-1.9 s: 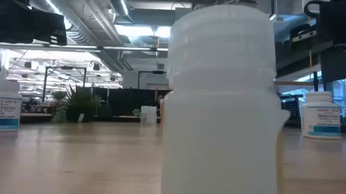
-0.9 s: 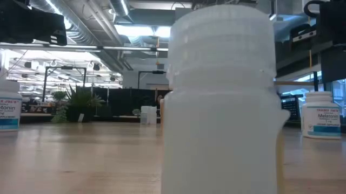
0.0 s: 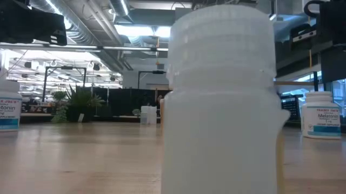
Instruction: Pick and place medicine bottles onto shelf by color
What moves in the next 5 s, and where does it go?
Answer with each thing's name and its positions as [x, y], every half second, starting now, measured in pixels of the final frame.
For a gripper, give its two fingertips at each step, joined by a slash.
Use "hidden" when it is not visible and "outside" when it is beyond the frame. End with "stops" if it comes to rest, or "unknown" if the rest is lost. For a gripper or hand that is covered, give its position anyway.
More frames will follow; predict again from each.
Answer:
robot's left gripper: [61, 19]/[61, 19] [66, 16]/[66, 16] outside [81, 1]/[81, 1] [39, 23]/[39, 23] [32, 22]/[32, 22] [16, 25]/[16, 25] [17, 24]/[17, 24] [16, 29]/[14, 27] [10, 48]/[1, 31] [6, 71]/[0, 63]
robot's right gripper: outside outside outside/[315, 1] outside [278, 2]/[277, 4] [248, 21]/[248, 22] stops

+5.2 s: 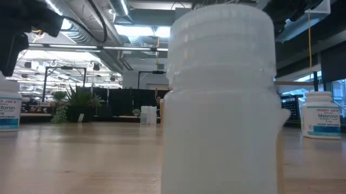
white melatonin bottle with blue label: [3, 106] [3, 106] [3, 106] [3, 106] [7, 102] [28, 76] [80, 30] [127, 18] [166, 17] [180, 22] [169, 28]
robot's left gripper: [7, 78]/[1, 72] [8, 98]/[0, 95] [7, 110]/outside [11, 109]/[6, 108] [13, 108]/[10, 107] [41, 76]/[39, 72] [90, 33]/[90, 25] [139, 14]/[140, 8] [172, 15]/[172, 9] [178, 26]/[178, 22] [177, 20]/[176, 14]
robot's right gripper: [249, 20]/[248, 22] [249, 20]/[248, 22] [249, 20]/[248, 22] [249, 20]/[248, 21] [249, 20]/[248, 22] [249, 20]/[248, 22] [249, 20]/[248, 22] [249, 20]/[248, 22] [247, 17]/[246, 18] [237, 5]/[237, 6] outside

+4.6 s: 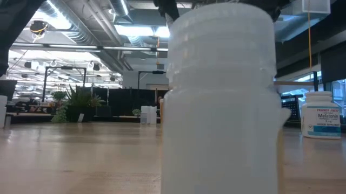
white melatonin bottle with blue label: [182, 23] [165, 29] [151, 43] [148, 86] [148, 102] [148, 102] [148, 107] [148, 110] stops
robot's left gripper: [179, 26]/[180, 22] [176, 21]/[174, 14] [157, 53]/[156, 45] [155, 91]/[154, 88] [155, 105]/[154, 103] [155, 105]/[155, 103] [156, 109]/[156, 107] [155, 111]/[156, 109] [155, 98]/[156, 93] [156, 56]/[155, 44] outside
robot's right gripper: [238, 4]/[238, 5] outside outside outside outside outside stops

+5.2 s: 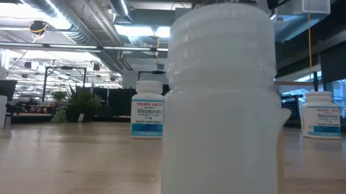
robot's right gripper: outside outside outside outside outside outside outside outside [160, 14]/[155, 27] [147, 60]/[144, 64] [146, 72]/[144, 74]

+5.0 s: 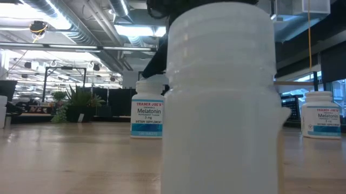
white melatonin bottle with blue label: [148, 110] [148, 109] [148, 109] [148, 109] [145, 84] [149, 34] [170, 1] [201, 1] [224, 1] [247, 1] hidden
robot's right gripper: [146, 72]/[144, 74] [148, 82]/[145, 85] [147, 88]/[146, 89] [146, 87]/[146, 89] [142, 62]/[141, 67] outside/[142, 7] outside outside outside outside [251, 1]/[251, 3]

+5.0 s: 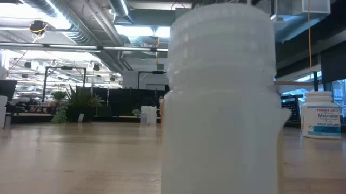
robot's left gripper: outside [120, 0]/[127, 0] [122, 5]/[129, 6] [124, 9]/[132, 11] [124, 15]/[132, 18] [123, 16]/[130, 19] [123, 16]/[130, 19] [122, 17]/[129, 19] [122, 17]/[129, 19] [122, 17]/[129, 19] [120, 14]/[128, 15]
robot's right gripper: [251, 1]/[251, 3] [256, 17]/[256, 20] [244, 25]/[244, 27] [212, 34]/[212, 35] [196, 54]/[195, 55] [195, 63]/[194, 64] [195, 63]/[194, 64] [195, 63]/[194, 64] [197, 61]/[197, 61] [197, 56]/[196, 56] [206, 26]/[202, 28]

